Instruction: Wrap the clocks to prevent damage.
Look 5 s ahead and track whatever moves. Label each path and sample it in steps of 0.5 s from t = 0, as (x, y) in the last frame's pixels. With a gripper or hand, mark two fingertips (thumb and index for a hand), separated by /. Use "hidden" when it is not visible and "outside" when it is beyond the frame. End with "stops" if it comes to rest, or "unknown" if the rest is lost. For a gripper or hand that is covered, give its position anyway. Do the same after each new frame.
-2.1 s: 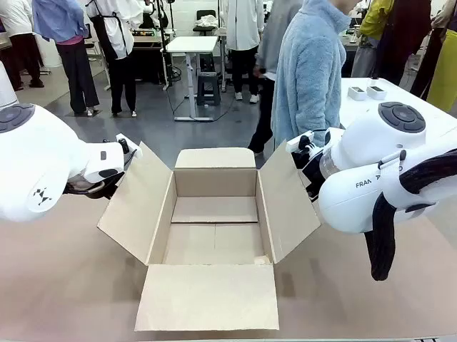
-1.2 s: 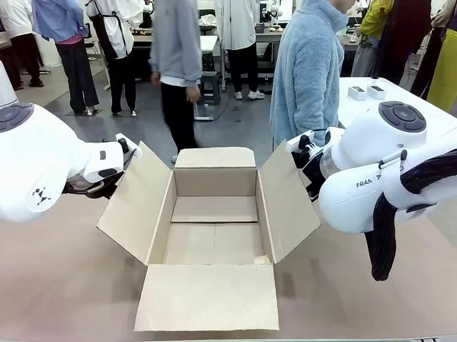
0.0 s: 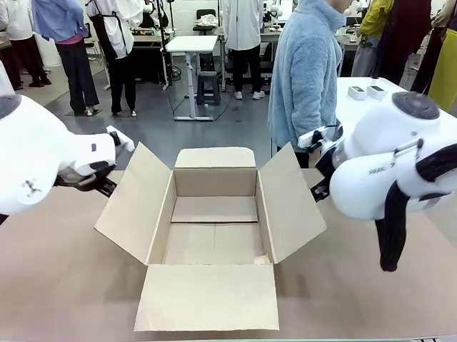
small white clock: (357, 93) (357, 93) (357, 93) (357, 93) (357, 93) (358, 93) (376, 92) (394, 97) (402, 110) stops
hand on the right: outside outside outside outside (358, 88)/(368, 84) (354, 91)/(366, 87) (370, 90)/(382, 87) (387, 97)/(401, 92) (393, 113)/(411, 106) (393, 115)/(416, 108) outside
robot's left gripper: (133, 208)/(109, 193) (90, 162)/(63, 143) (92, 133)/(62, 109) (89, 134)/(60, 112) (95, 122)/(89, 107) (73, 92)/(77, 81) (67, 91)/(69, 82) (70, 100)/(70, 97) (68, 104)/(69, 101) (67, 105)/(67, 105) (73, 108)/(73, 108)
robot's right gripper: (326, 190)/(302, 206) (365, 139)/(337, 155) (350, 92)/(319, 113) (352, 94)/(321, 114) (333, 80)/(318, 90) (343, 78)/(336, 82) (351, 86)/(344, 90) (344, 93)/(342, 94) (337, 101)/(336, 101) (334, 105)/(334, 105) (332, 105)/(332, 105)

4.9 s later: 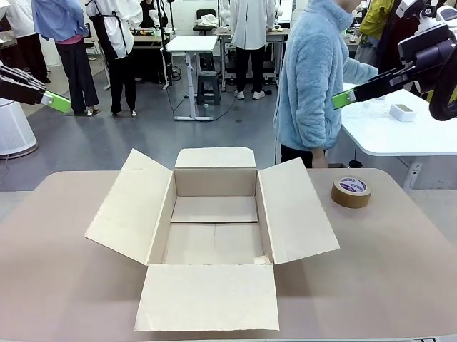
robot's left gripper: (67, 106)/(67, 106) (120, 136)/(120, 136) (133, 181)/(133, 181) (132, 184)/(132, 184) (134, 185)/(134, 185) (126, 192)/(126, 192) (123, 200)/(123, 200) (124, 214)/(124, 214) (126, 221)/(126, 221) stops
robot's right gripper: (333, 104)/(333, 104) (298, 130)/(298, 130) (316, 175)/(316, 175) (313, 180)/(313, 180) (314, 191)/(314, 191) (312, 201)/(312, 201) (315, 211)/(314, 211) (312, 222)/(311, 222) (307, 228)/(306, 228) stops

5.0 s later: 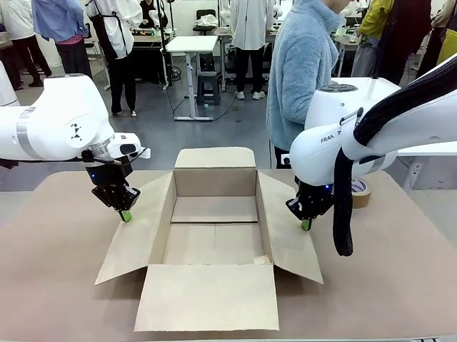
hand on the left: outside (378, 104)/(386, 105) (391, 98)/(399, 100) outside outside outside outside outside outside outside outside
hand on the right: outside (338, 81)/(342, 79) (355, 83)/(359, 77) (364, 94)/(372, 91) (368, 97)/(374, 96) outside outside (393, 84)/(400, 84) (376, 86)/(382, 85) (363, 88)/(369, 85) outside

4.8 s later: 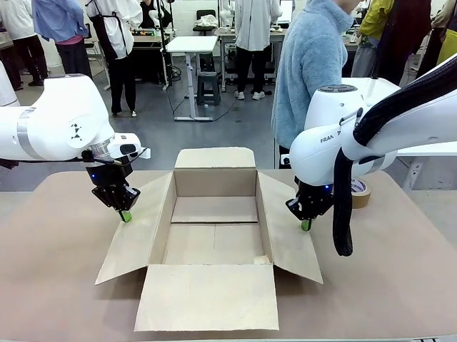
hand on the left: outside outside (374, 104)/(381, 105) (373, 106)/(380, 106) (389, 99)/(396, 98) (386, 99)/(393, 97) (382, 101)/(389, 99) (380, 103)/(387, 102) stops

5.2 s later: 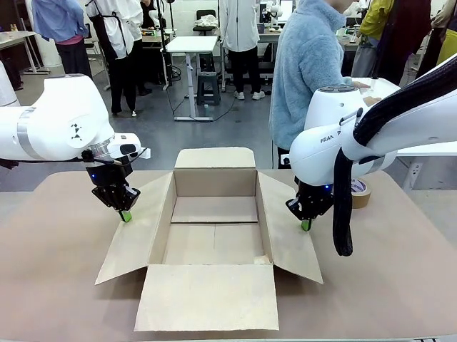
hand on the right: (361, 89)/(371, 87) (371, 86)/(383, 83) (379, 93)/(388, 93) outside outside outside outside outside outside outside outside

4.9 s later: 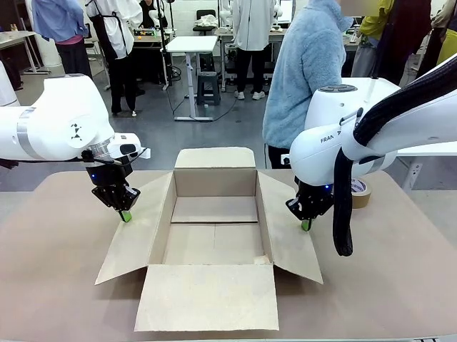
bubble wrap bundle: hidden hidden hidden (261, 120) (243, 120) (230, 111) (216, 168) (215, 188) (215, 207) (215, 219) (215, 219)
hand on the left: outside (378, 106)/(386, 105) (328, 109)/(328, 116) (272, 111)/(266, 123) (235, 110)/(223, 122) (220, 102)/(206, 113) (203, 151)/(184, 169) (191, 161)/(178, 174) (179, 170)/(172, 180) (172, 177)/(168, 184) (173, 178)/(169, 185)
hand on the right: outside outside outside (273, 106)/(279, 115) (258, 108)/(267, 116) (254, 104)/(258, 111) (233, 146)/(249, 165) (245, 157)/(256, 172) (256, 169)/(263, 179) (264, 175)/(268, 183) outside
robot's left gripper: (128, 220)/(127, 220) (128, 220)/(127, 220) (128, 220)/(127, 220) (128, 220)/(127, 220) (128, 220)/(127, 220) (128, 220)/(127, 220) (128, 220)/(127, 220) (128, 220)/(127, 220) (128, 220)/(127, 220) (128, 220)/(127, 220) (109, 196)/(108, 196)
robot's right gripper: (306, 227)/(306, 227) (306, 227)/(306, 227) (306, 227)/(306, 227) (306, 227)/(306, 227) (306, 227)/(306, 227) (306, 227)/(306, 227) (306, 227)/(306, 227) (306, 227)/(306, 227) (306, 227)/(306, 227) (306, 227)/(306, 227) (326, 194)/(326, 194)

